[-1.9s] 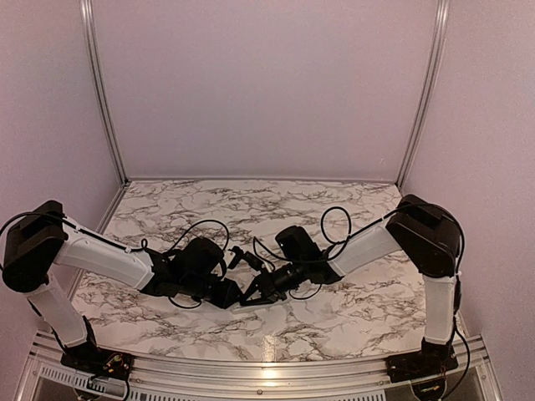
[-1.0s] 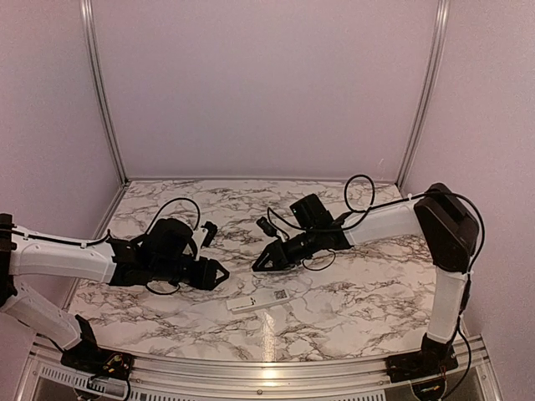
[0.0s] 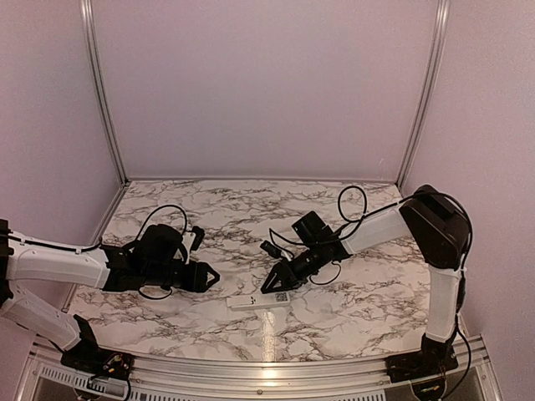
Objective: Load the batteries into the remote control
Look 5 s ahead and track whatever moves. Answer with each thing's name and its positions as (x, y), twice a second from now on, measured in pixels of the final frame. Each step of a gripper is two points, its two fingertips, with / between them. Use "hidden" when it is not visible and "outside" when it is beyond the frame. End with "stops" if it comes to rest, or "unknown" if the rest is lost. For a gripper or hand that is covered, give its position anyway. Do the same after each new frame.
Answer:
robot's left gripper: (204, 275)/(219, 277) (210, 282)/(224, 285) (219, 286)/(232, 288) (226, 284)/(237, 286) (228, 286)/(236, 288) (232, 286)/(236, 287) (233, 287)/(237, 289) (234, 289)/(237, 290) (236, 290)/(240, 291) stops
robot's right gripper: (263, 291)/(269, 291) (267, 297)/(273, 297) (264, 302)/(269, 302) (255, 288)/(260, 288) (249, 290)/(254, 290) (248, 293)/(252, 292) (249, 296)/(253, 296) stops

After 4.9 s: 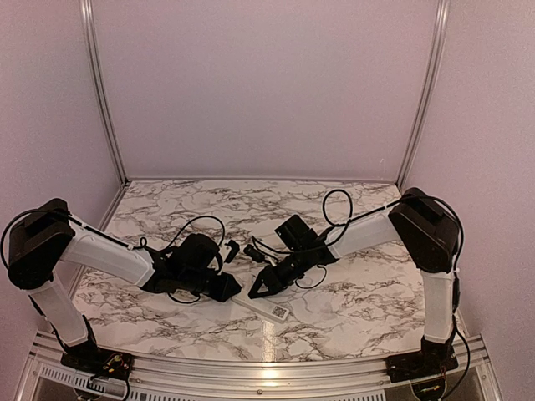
white remote control: (261, 306) (261, 306) (261, 306) (261, 306) (261, 306) (261, 306) (261, 306) (261, 305) (263, 300) (284, 278) (306, 254)
robot's left gripper: (238, 290)/(241, 291) (230, 286)/(236, 288) (234, 293)/(237, 294) (237, 290)/(238, 291) (233, 293)/(242, 298) (243, 262)/(253, 283) (246, 287)/(246, 310) (246, 290)/(243, 311) (247, 295)/(245, 308) (259, 283)/(261, 295) (283, 262)/(285, 274)
robot's right gripper: (251, 298)/(255, 297) (252, 298)/(255, 297) (252, 298)/(255, 297) (257, 304)/(263, 301) (271, 308)/(279, 302) (294, 255)/(306, 245) (304, 240)/(320, 228) (306, 249)/(319, 236) (312, 242)/(322, 232) (309, 255)/(318, 248) (316, 254)/(315, 239)

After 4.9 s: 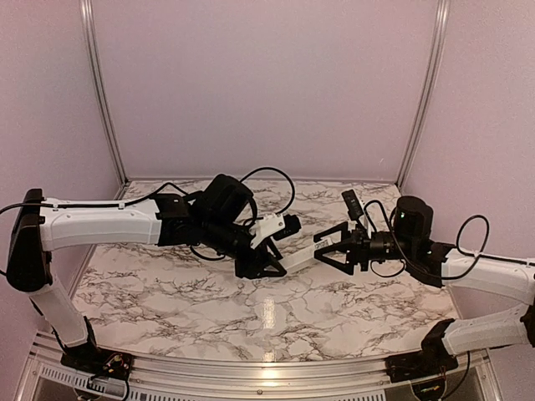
white remote control: (306, 256) (310, 246) (314, 237) (314, 234) (312, 237) (305, 245) (298, 250) (294, 249) (290, 248) (289, 264) (287, 276)
robot's left gripper: (282, 262)/(284, 274) (287, 259)/(291, 270) (292, 248)/(295, 259) (293, 246)/(297, 255) (272, 232)/(279, 258) (269, 250)/(273, 280) (273, 259)/(276, 285) (270, 265)/(275, 290) (226, 232)/(244, 255) (199, 225)/(225, 237) (188, 230)/(215, 241)
robot's right gripper: (316, 254)/(315, 239) (313, 256)/(309, 242) (312, 245)/(306, 235) (307, 242)/(303, 236) (309, 245)/(303, 239) (305, 251)/(298, 246) (296, 258)/(290, 251) (293, 261)/(288, 254) (283, 251)/(286, 246) (288, 269)/(295, 263) (285, 283)/(293, 275)

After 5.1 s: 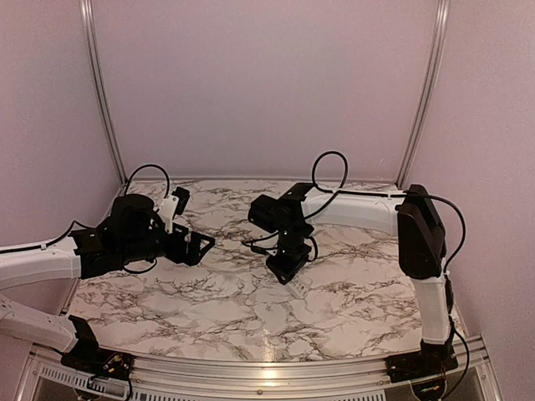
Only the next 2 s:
robot's left gripper: (187, 230)/(214, 241) (181, 227)/(209, 237) (183, 223)/(211, 232) (174, 203)/(202, 204) (160, 201)/(186, 194)
robot's right gripper: (283, 283)/(290, 275) (278, 289)/(285, 280) (270, 291)/(281, 278) (259, 267)/(277, 254) (309, 223)/(330, 218)

